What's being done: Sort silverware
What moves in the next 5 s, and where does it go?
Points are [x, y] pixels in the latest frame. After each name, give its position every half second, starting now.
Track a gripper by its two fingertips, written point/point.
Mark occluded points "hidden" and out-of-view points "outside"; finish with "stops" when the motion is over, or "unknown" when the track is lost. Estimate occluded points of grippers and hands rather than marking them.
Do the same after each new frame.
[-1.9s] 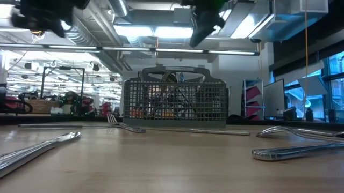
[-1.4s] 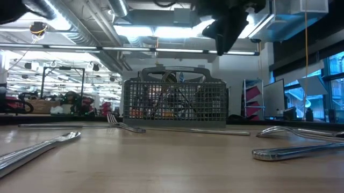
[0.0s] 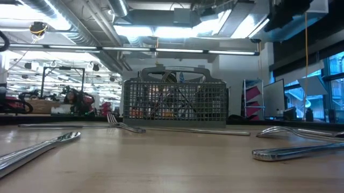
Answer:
silver utensil: hidden hidden hidden hidden hidden [114, 22] [172, 28] [191, 47] [194, 67] [198, 87] [199, 95]
robot's left gripper: outside outside outside outside [5, 66]/[6, 66] [129, 32]/[130, 32] [179, 16]/[180, 16] [191, 53]/[192, 53] [194, 68]/[198, 68] [195, 56]/[201, 53] [199, 29]/[204, 24]
robot's right gripper: [269, 27]/[265, 31] [271, 26]/[269, 31] [271, 27]/[269, 31] [271, 27]/[269, 31] [270, 22]/[267, 27] [264, 19]/[262, 23] [263, 17]/[261, 22] [264, 19]/[262, 23] [262, 24]/[260, 28] [262, 38]/[259, 41] [276, 38]/[270, 44]

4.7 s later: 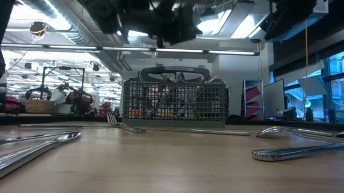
silver table knife: [307, 151] [307, 151] [307, 151] [307, 151] [307, 151] [307, 151] [307, 151] [306, 152] [305, 154] [283, 151] [277, 150]
robot's left gripper: [196, 36]/[202, 32] [200, 33]/[204, 26] [189, 40]/[193, 30] [186, 35]/[189, 22] [185, 35]/[188, 22] [185, 35]/[188, 23] [182, 39]/[185, 27] [184, 42]/[187, 30] [186, 77]/[192, 67] [211, 77]/[217, 65] [213, 77]/[219, 65]
robot's right gripper: [272, 34]/[266, 39] [284, 39]/[276, 46] [321, 54]/[306, 61] outside/[327, 117] outside/[332, 129] outside/[326, 127] outside/[334, 150] outside outside [279, 139]/[279, 139] [247, 120]/[247, 120]

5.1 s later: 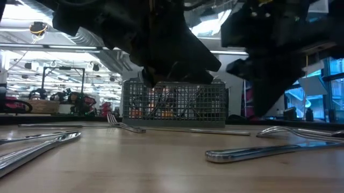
silver spoon: [331, 134] [331, 134] [331, 134] [331, 134] [331, 134] [334, 134] [324, 99] [213, 31] [207, 56] [198, 78] [190, 94]
robot's left gripper: [212, 78]/[219, 67] [212, 78]/[218, 68] [212, 78]/[218, 69] [212, 78]/[218, 68] [213, 77]/[218, 68] [213, 77]/[218, 68] [204, 48]/[208, 34] [146, 53]/[149, 45] [136, 63]/[139, 58] [128, 68]/[133, 65] [128, 68]/[133, 65]
robot's right gripper: [257, 116]/[257, 116] outside outside outside outside outside [321, 98]/[320, 98] [227, 50]/[226, 50] [209, 61]/[209, 61] [206, 68]/[206, 68] [199, 78]/[199, 78]

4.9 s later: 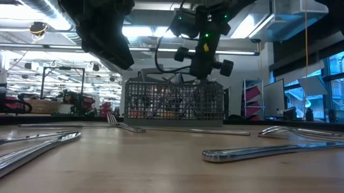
robot's left gripper: [128, 68]/[133, 65] [129, 68]/[133, 64] [128, 73]/[136, 69] [127, 76]/[135, 73] [124, 77]/[132, 75] [116, 85]/[126, 82] [118, 91]/[128, 89] [123, 109]/[133, 106] [125, 123]/[135, 121] [119, 125]/[130, 123] [117, 125]/[128, 122]
robot's right gripper: [200, 78]/[200, 78] [201, 79]/[197, 77] [200, 77]/[195, 74] [203, 70]/[198, 67] [197, 59]/[192, 54] [213, 52]/[211, 49] [243, 66]/[242, 64] [248, 85]/[246, 83] [245, 87]/[243, 85] stops

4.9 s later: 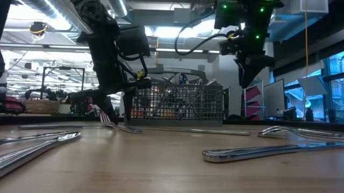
curved silver utensil: [125, 129] [125, 129] [125, 129] [125, 129] [125, 129] [125, 129] [125, 129] [125, 129] [122, 129] [119, 129] [108, 129]
robot's left gripper: [117, 125]/[128, 123] [116, 117]/[127, 114] [111, 117]/[123, 115] [110, 124]/[121, 122] [108, 124]/[119, 122] [109, 125]/[120, 123] [112, 117]/[123, 115] [113, 123]/[125, 120] [109, 127]/[121, 124] [108, 127]/[117, 126] [109, 128]/[110, 127]
robot's right gripper: [244, 88]/[242, 85] [244, 88]/[242, 85] [243, 87]/[240, 85] [243, 87]/[240, 85] [243, 87]/[241, 85] [243, 87]/[241, 85] [243, 70]/[242, 68] [260, 77]/[259, 75] [263, 86]/[263, 85] stops

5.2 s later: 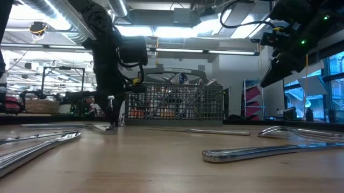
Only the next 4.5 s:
silver fork: [112, 121] [126, 101] [152, 63] [166, 50] [163, 72] [163, 81] [163, 87] [163, 93] stops
robot's left gripper: [115, 127]/[115, 127] [124, 104]/[124, 104] [157, 61]/[157, 61] [160, 46]/[160, 46] [162, 65]/[162, 65] [161, 80]/[166, 79] [170, 60]/[175, 57] [171, 62]/[177, 58] [165, 70]/[170, 68] [163, 73]/[168, 70]
robot's right gripper: [262, 86]/[262, 84] [262, 86]/[262, 85] [262, 86]/[262, 84] [263, 87]/[262, 86] [263, 87]/[262, 86] [264, 87]/[264, 87] [279, 98]/[283, 99] [295, 120]/[302, 120] [289, 129]/[296, 129] [297, 137]/[304, 136]

